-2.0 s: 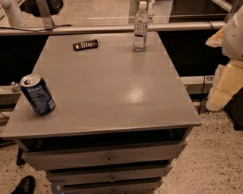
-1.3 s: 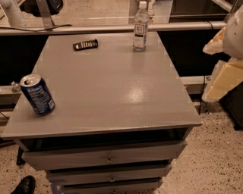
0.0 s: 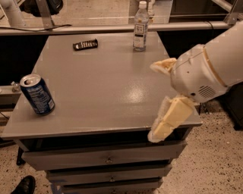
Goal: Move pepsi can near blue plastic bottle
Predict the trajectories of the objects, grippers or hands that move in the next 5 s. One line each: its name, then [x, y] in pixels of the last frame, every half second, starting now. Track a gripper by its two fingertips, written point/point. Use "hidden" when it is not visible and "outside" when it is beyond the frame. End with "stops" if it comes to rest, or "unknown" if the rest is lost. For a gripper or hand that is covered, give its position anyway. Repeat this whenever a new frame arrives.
robot gripper: [151, 139]/[151, 67] [143, 137]/[144, 64] [140, 136]/[144, 63] [116, 121]/[126, 55] [92, 106]/[109, 47] [77, 105]/[96, 48] [65, 108]/[85, 52] [56, 108]/[77, 55] [49, 108]/[69, 59] [41, 111]/[61, 63] [31, 110]/[50, 67]

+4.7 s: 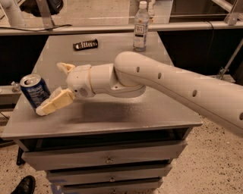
blue pepsi can: [38, 95] [38, 95] [37, 94] [41, 93] [53, 92] [74, 80] [93, 74] [118, 62] [140, 46] [145, 43] [149, 41]
robot gripper: [38, 112]/[58, 65] [28, 110]/[46, 68] [23, 103]/[38, 73] [25, 96]/[38, 75] [38, 93]/[51, 74] [60, 81]/[74, 63] [80, 74]/[94, 56] [107, 62]/[121, 46] [130, 46]/[144, 31] [135, 42]/[148, 29] [140, 38]/[153, 27]

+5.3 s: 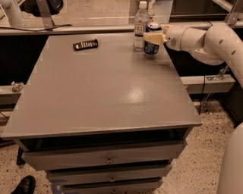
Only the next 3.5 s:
robot gripper: [144, 36]/[156, 26] [143, 36]/[156, 27] [143, 36]/[155, 27] [142, 39]/[157, 28] [139, 46]/[165, 28] [148, 50]/[173, 29] [157, 54]/[182, 29] [167, 57]/[191, 27]

